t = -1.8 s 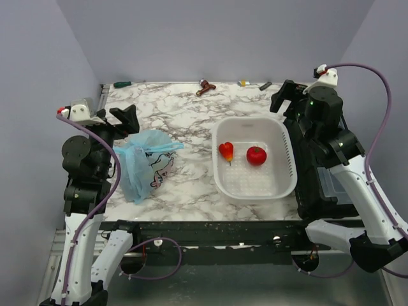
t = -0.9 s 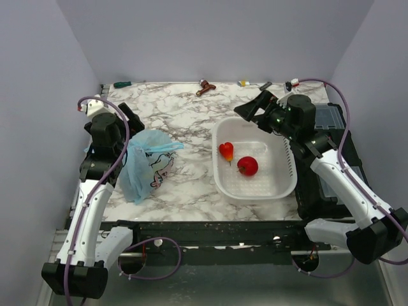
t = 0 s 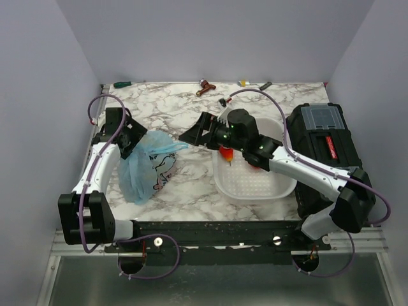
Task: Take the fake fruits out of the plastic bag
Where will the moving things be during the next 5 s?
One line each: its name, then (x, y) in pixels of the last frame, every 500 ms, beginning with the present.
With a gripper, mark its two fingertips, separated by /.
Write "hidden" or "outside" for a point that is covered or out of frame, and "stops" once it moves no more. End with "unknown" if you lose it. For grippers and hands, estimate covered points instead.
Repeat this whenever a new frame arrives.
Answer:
light blue plastic bag: (147, 166) (158, 167) (158, 166) (157, 166) (164, 165) (169, 166) (171, 167) (173, 167) (170, 165) stops
robot's left gripper: (131, 149)/(144, 133) (153, 143)/(169, 134) (151, 145)/(171, 142) (150, 156)/(170, 157) (158, 155)/(160, 155) (165, 156)/(166, 156) (170, 157)/(170, 157) (169, 158)/(170, 158) (150, 150)/(150, 150) (135, 150)/(135, 150) (139, 149)/(139, 149)
robot's right gripper: (181, 136)/(196, 140) (180, 135)/(196, 138) (189, 137)/(207, 139) (192, 136)/(209, 138) (189, 140)/(204, 142) (177, 147)/(190, 149) (174, 148)/(186, 150) (178, 149)/(182, 150) (185, 145)/(185, 145) (190, 145)/(190, 145) (177, 149)/(187, 149)

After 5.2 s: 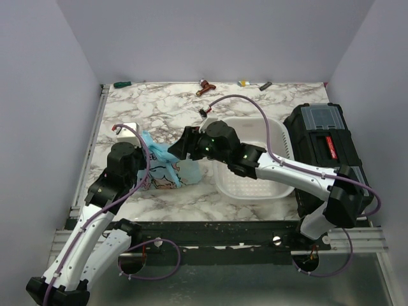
robot's left gripper: (143, 149)/(143, 149) (144, 150)/(144, 150) (147, 150)/(147, 150) (147, 150)/(147, 150) (138, 148)/(138, 148) (139, 147)/(148, 147) (159, 146)/(180, 155) (170, 153)/(178, 156) (154, 147)/(155, 147) (163, 148)/(181, 159) (153, 139)/(176, 150)
robot's right gripper: (169, 149)/(182, 148) (176, 148)/(191, 144) (161, 149)/(174, 142) (168, 151)/(177, 146) (188, 145)/(188, 145) (187, 143)/(187, 143) (183, 147)/(183, 147) (181, 149)/(181, 149) (186, 147)/(186, 147) stops

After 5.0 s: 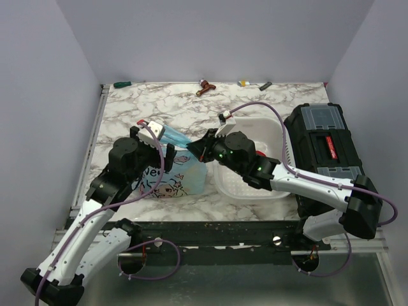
light blue plastic bag: (172, 168) (173, 167) (173, 167) (173, 167) (173, 167) (173, 167) (169, 157) (162, 143) (160, 160) (158, 161) (156, 165)
robot's left gripper: (153, 139)/(176, 150) (148, 125)/(173, 134) (156, 128)/(180, 137) (158, 127)/(181, 138) (156, 129)/(179, 140) (158, 127)/(175, 134) (142, 122)/(143, 122) (123, 109)/(123, 109) (146, 144)/(146, 144) (149, 150)/(149, 149) (140, 159)/(156, 159)
robot's right gripper: (187, 145)/(187, 145) (188, 145)/(188, 145) (189, 146)/(189, 146) (189, 146)/(189, 146) (189, 146)/(189, 146) (187, 148)/(187, 148) (186, 134)/(186, 134) (180, 95)/(182, 96) (184, 135)/(200, 138) (169, 152)/(182, 157) (176, 167)/(176, 167)

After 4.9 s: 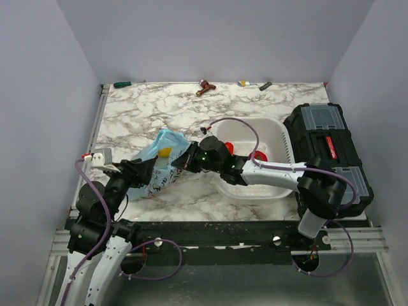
light blue plastic bag: (157, 165) (154, 167) (154, 167) (154, 167) (153, 166) (157, 154) (161, 151) (162, 151) (162, 155) (163, 159) (164, 161)
yellow lemon: (164, 152) (166, 152) (167, 155) (167, 155) (170, 151) (155, 141) (152, 138) (152, 138) (157, 140) (164, 143) (164, 143)
yellow banana: hidden (167, 168) (168, 168) hidden (170, 166) (168, 148) hidden hidden (172, 146) (177, 149) (178, 150)
robot's left gripper: (142, 159)/(154, 158) (125, 133)/(151, 134) (135, 136)/(157, 130) (151, 155)/(171, 156) (155, 150)/(155, 150) (126, 128)/(126, 128) (129, 133)/(129, 133) (132, 133)/(132, 133) (133, 132)/(133, 132) (135, 131)/(135, 131) (137, 132)/(137, 132)
robot's right gripper: (173, 164)/(173, 164) (178, 165)/(178, 165) (178, 163)/(178, 163) (178, 163)/(178, 163) (180, 163)/(180, 163) (188, 132)/(188, 132) (190, 134)/(204, 133) (174, 127)/(189, 116) (166, 157)/(166, 156) (172, 200)/(172, 200) (167, 195)/(179, 182)

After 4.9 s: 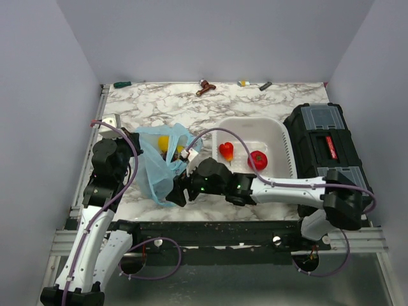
light blue plastic bag: (164, 161) (163, 162) (163, 162) (169, 154) (172, 153) (173, 155) (175, 155) (176, 156) (177, 157) stops
robot's left gripper: (136, 132)/(136, 132) (139, 132)/(139, 132) (142, 132)/(142, 132) (152, 133)/(152, 133) (162, 134)/(162, 134) (158, 131)/(158, 131) (160, 132)/(160, 132) (148, 131)/(148, 131) (151, 129)/(151, 129) (159, 130)/(159, 130) (163, 130)/(163, 130)
robot's right gripper: (166, 198)/(176, 186) (175, 179)/(193, 166) (180, 149)/(194, 141) (190, 97)/(190, 97) (178, 122)/(181, 122) (193, 123)/(213, 121) (182, 146)/(189, 145) (190, 169)/(197, 168) (176, 151)/(184, 150) (165, 151)/(175, 150) (165, 156)/(183, 156)

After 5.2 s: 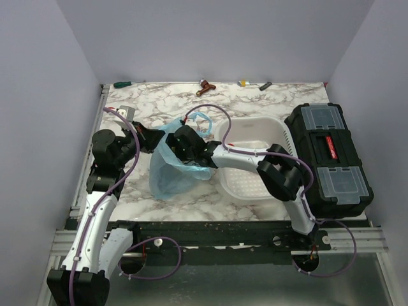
light blue plastic bag: (179, 158) (177, 158) (172, 162) (173, 162) (174, 161) (176, 162) (177, 170) stops
yellow lemon: hidden hidden (157, 154) hidden (162, 160) (163, 161) (159, 166) stops
yellow banana: hidden hidden hidden (176, 154) (179, 151) (180, 153) (179, 159) (185, 162) (184, 162) (181, 161) (180, 158)
dark red grapes: hidden hidden hidden (169, 159) (172, 157) (173, 159) (179, 167) (178, 168) stops
robot's left gripper: (164, 130)/(164, 130) (163, 134)/(163, 134) (148, 154)/(148, 154) (146, 164)/(146, 164) (149, 164)/(149, 164) stops
robot's right gripper: (163, 155)/(181, 155) (164, 156)/(182, 156) (169, 158)/(181, 158) (178, 159)/(180, 159) (177, 151)/(181, 150) (178, 152)/(183, 151) (182, 164)/(189, 164) (174, 157)/(190, 155) (180, 164)/(193, 161) (182, 168)/(188, 166) (179, 156)/(185, 155)

